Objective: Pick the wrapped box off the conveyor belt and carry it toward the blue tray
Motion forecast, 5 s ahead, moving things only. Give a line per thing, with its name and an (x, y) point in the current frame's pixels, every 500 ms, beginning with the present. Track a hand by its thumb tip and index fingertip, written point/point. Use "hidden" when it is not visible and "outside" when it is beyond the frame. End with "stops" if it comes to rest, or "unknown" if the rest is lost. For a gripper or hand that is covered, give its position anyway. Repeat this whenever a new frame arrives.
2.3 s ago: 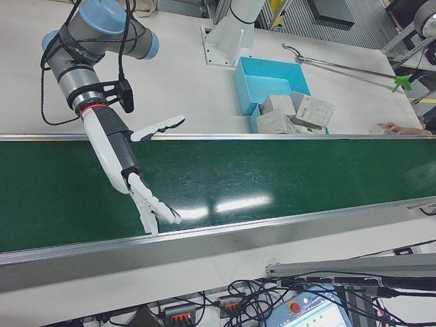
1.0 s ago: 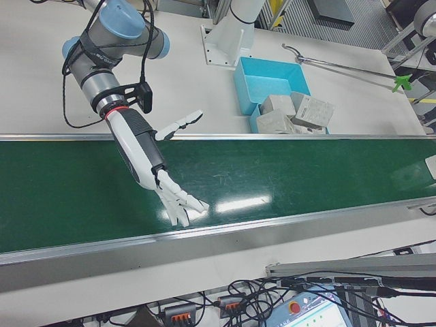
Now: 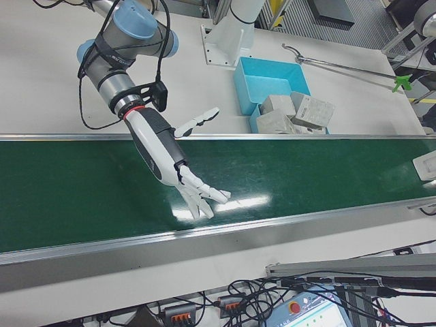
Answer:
white wrapped box: (431, 165) (428, 164) (424, 164) (419, 163) (414, 163) (409, 163) (402, 164) (395, 164) (389, 165) (381, 165) (373, 165)
white five-fingered robot hand: (218, 110)/(230, 196) (238, 107)/(244, 193) (255, 106)/(258, 189) (261, 108)/(267, 187) (262, 108)/(271, 185) (264, 104)/(277, 180) (261, 108)/(272, 184) (258, 113)/(268, 188) (255, 117)/(263, 193) (258, 118)/(266, 192) (261, 118)/(271, 191)

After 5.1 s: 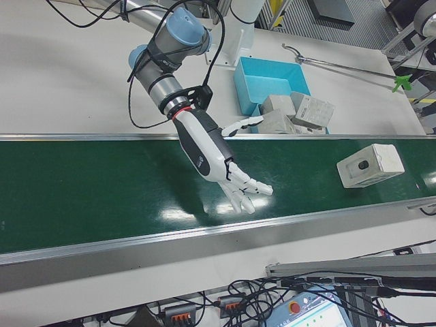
white wrapped box: (371, 166) (361, 166) (352, 167) (343, 167) (333, 167) (323, 168) (312, 168) (301, 169) (290, 170) (280, 170) (277, 169)
white five-fingered robot hand: (262, 119)/(272, 191) (266, 125)/(275, 196) (269, 131)/(277, 201) (268, 135)/(275, 204) (266, 138)/(270, 208) (265, 140)/(269, 209) (266, 141)/(270, 208) (265, 141)/(269, 208) (264, 142)/(267, 208) (263, 144)/(267, 207) (261, 148)/(273, 199)

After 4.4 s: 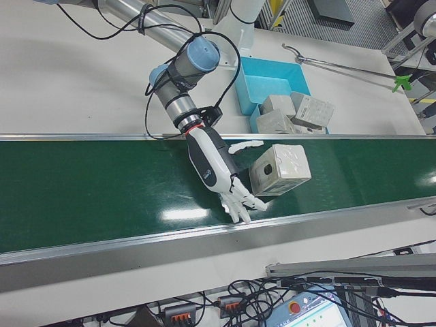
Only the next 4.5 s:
white wrapped box: (280, 170) (278, 169) (275, 168) (292, 140) (311, 110) (314, 109) (317, 107) (319, 109) (320, 116) (320, 123)
metal reacher tool with green handle: (350, 69) (350, 69) (350, 69) (350, 69) (350, 69) (350, 69) (350, 69) (356, 75) (373, 91) (390, 107)
white five-fingered robot hand: (263, 143)/(266, 208) (261, 147)/(272, 200) (260, 152)/(279, 192) (280, 122)/(295, 165) (302, 88)/(311, 138) (301, 80)/(315, 129) (301, 73)/(320, 121) (294, 71)/(315, 118) (277, 79)/(293, 125) (261, 87)/(272, 132)

